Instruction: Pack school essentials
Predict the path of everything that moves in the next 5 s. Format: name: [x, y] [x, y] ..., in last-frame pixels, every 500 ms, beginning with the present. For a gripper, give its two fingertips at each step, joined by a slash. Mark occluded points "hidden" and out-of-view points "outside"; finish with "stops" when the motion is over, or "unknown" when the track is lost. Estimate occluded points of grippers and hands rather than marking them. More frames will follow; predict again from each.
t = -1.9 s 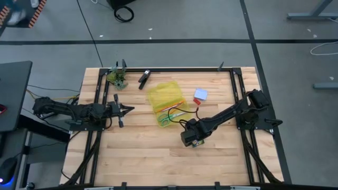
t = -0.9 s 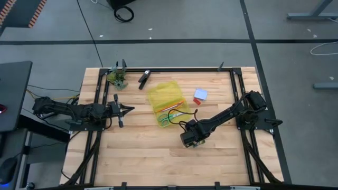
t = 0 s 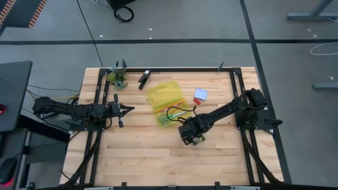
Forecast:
yellow crayon box: [196, 138] [190, 132] [186, 124] [184, 116] [181, 110] [180, 109] stops
robot's right gripper: [190, 139]/[200, 133] [183, 135]/[192, 128] [180, 127]/[189, 120] [179, 119]/[187, 112] [178, 115]/[183, 106] [178, 113]/[181, 103] [176, 113]/[175, 102] [180, 113]/[178, 102] [181, 114]/[177, 103] [180, 112]/[179, 99] [187, 102]/[192, 91]

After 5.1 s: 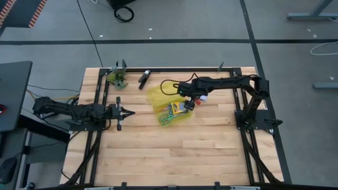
robot's right gripper: [189, 102]/[193, 92] [193, 105]/[200, 99] [194, 107]/[200, 102] [195, 105]/[201, 100] [196, 106]/[199, 103] [195, 105]/[197, 103] [194, 104]/[196, 102] [191, 100]/[193, 99] [185, 100]/[186, 98] [176, 109]/[178, 107] [181, 117]/[183, 115]

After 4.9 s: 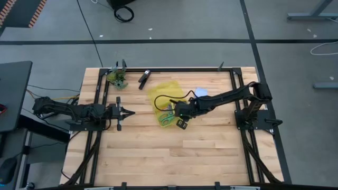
light blue sticky note pad: [201, 94] [201, 94] [201, 94] [201, 94] [201, 94] [201, 94] [201, 94] [200, 93] [195, 94] [188, 96] [179, 97]
robot's right gripper: [181, 116]/[182, 114] [181, 118]/[183, 113] [189, 109]/[191, 105] [198, 102]/[200, 96] [201, 101]/[202, 95] [201, 100]/[202, 94] [201, 99]/[202, 94] [202, 97]/[202, 97] [199, 99]/[199, 99] [190, 100]/[190, 100] [181, 103]/[181, 103]

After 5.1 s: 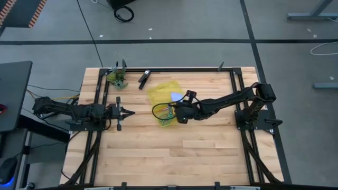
light blue sticky note pad: [177, 98] [173, 101] [169, 104] [166, 110] [165, 115] stops
robot's right gripper: [180, 103]/[180, 103] [176, 104]/[176, 104] [173, 107]/[173, 107] [168, 115]/[168, 115] [170, 118]/[170, 117] [171, 113]/[172, 109] [174, 109]/[175, 105] [189, 100]/[190, 97] [203, 95]/[203, 94] [209, 97]/[209, 96] [210, 99]/[211, 98]

